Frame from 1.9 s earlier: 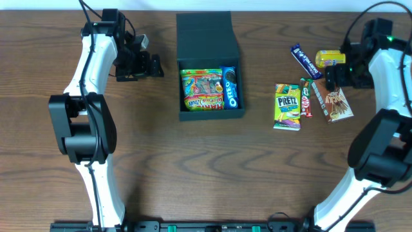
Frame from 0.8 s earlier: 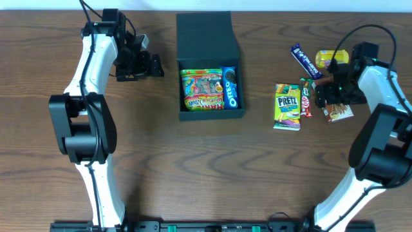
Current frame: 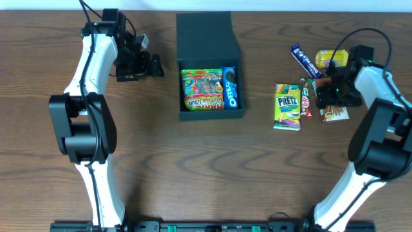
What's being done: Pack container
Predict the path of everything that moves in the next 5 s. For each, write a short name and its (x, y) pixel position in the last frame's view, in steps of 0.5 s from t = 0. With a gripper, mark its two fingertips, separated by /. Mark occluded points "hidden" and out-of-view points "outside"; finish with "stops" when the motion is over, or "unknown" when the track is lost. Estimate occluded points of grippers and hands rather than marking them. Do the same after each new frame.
brown Pocky box: (330, 101) (330, 102) (262, 83) (206, 70) (197, 83) (196, 90) stops
left gripper: (118, 80)/(162, 75) (118, 80)/(162, 75) (106, 78)/(150, 73) (95, 76)/(141, 71) stops
right gripper: (319, 108)/(357, 105) (323, 106)/(351, 108) (255, 91)/(283, 93) (199, 81)/(225, 82) (188, 88)/(214, 91) (196, 85)/(215, 86) (191, 93)/(198, 95) (210, 80)/(215, 83) (207, 87)/(212, 90) (227, 82)/(244, 83) (256, 88)/(292, 89)

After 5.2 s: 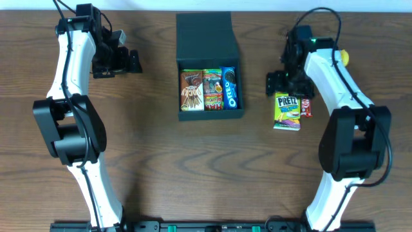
green Pretz box: (287, 106) (285, 106) (283, 106) (282, 98) (256, 80) (207, 76) (193, 86) stops
right gripper: (268, 95)/(313, 97) (266, 103)/(310, 110) (267, 105)/(304, 111) (269, 99)/(300, 105) (244, 85)/(275, 88) (195, 83)/(227, 82) (189, 85)/(221, 85) (199, 74)/(221, 77) (199, 69)/(206, 72) (204, 70)/(210, 73) (214, 76)/(220, 79)

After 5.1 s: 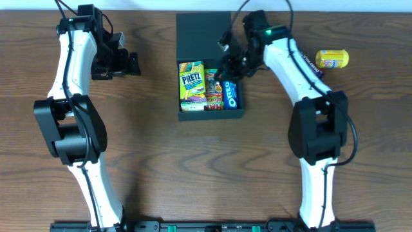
yellow candy bottle: (332, 59) (332, 59) (332, 59) (332, 59) (332, 59) (332, 59) (332, 59) (332, 58) (331, 57) (330, 55) (324, 49)
left gripper: (93, 79)/(140, 74) (93, 79)/(140, 74) (94, 79)/(140, 74) (96, 79)/(142, 73) (106, 78)/(151, 71) (109, 79)/(152, 68) (109, 77)/(152, 65) (109, 75)/(151, 62) stops
right gripper: (216, 77)/(221, 81) (223, 73)/(231, 76) (247, 63)/(261, 65) (292, 59)/(325, 53) (321, 43)/(354, 54) (318, 25)/(348, 57) (317, 29)/(338, 64) (318, 34)/(330, 72) (322, 36)/(334, 71) (322, 41)/(332, 69) (317, 37)/(329, 62)

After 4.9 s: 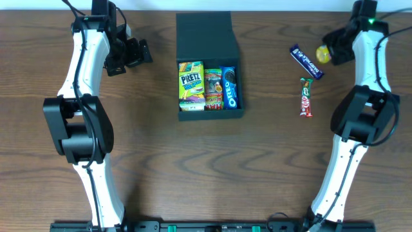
yellow candy bottle: (330, 51) (280, 38) (239, 52) (221, 73) (217, 88) (215, 94) stops
right gripper: (324, 38)/(335, 64) (273, 32)/(293, 50) (232, 48)/(256, 56) (213, 72)/(238, 73) (204, 85)/(239, 84) (229, 69)/(271, 67) (293, 49)/(328, 46) (309, 60)/(337, 57) (304, 64)/(325, 60) (301, 69)/(321, 64) (301, 70)/(318, 66)

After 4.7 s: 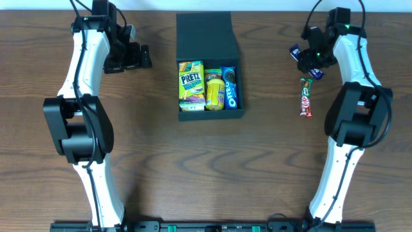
dark blue chocolate bar: (306, 62) (306, 62) (305, 62) (299, 51) (277, 59) (244, 80) (230, 88) stops
red and green KitKat bar: (306, 97) (306, 97) (306, 97) (303, 97) hidden hidden (303, 97) (303, 97) (303, 97) (303, 97) (297, 90)
right gripper: (300, 70)/(320, 65) (302, 70)/(317, 66) (305, 69)/(313, 67) (299, 60)/(309, 58) (275, 61)/(291, 61) (237, 70)/(265, 73) (239, 68)/(274, 70) (270, 77)/(306, 76) (285, 88)/(317, 86) (289, 90)/(312, 88) (288, 81)/(305, 81)

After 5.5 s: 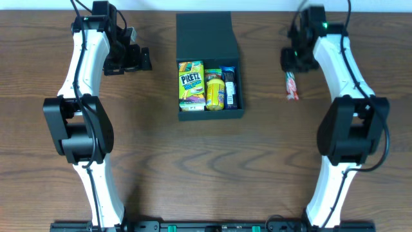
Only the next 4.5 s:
red and green KitKat bar: (290, 81) (233, 85) (227, 89) stops
black box with hinged lid: (210, 66) (210, 66) (210, 66) (210, 66) (210, 66) (210, 66) (208, 66) (206, 64) (206, 59) (206, 58)
left gripper: (106, 74)/(151, 69) (106, 74)/(151, 69) (107, 74)/(151, 69) (124, 68)/(148, 64) (167, 43)/(172, 39) (173, 55)/(175, 52) (173, 53)/(175, 50) (173, 46)/(174, 43) (173, 35)/(174, 31) (172, 30)/(172, 26)
right gripper: (285, 70)/(297, 70) (225, 72)/(239, 72) (218, 72)/(253, 71) (244, 59)/(265, 60) (270, 46)/(276, 51) (242, 52)/(246, 55) (236, 47)/(238, 51) (234, 39)/(235, 46) (238, 28)/(238, 35) (241, 15)/(241, 23)

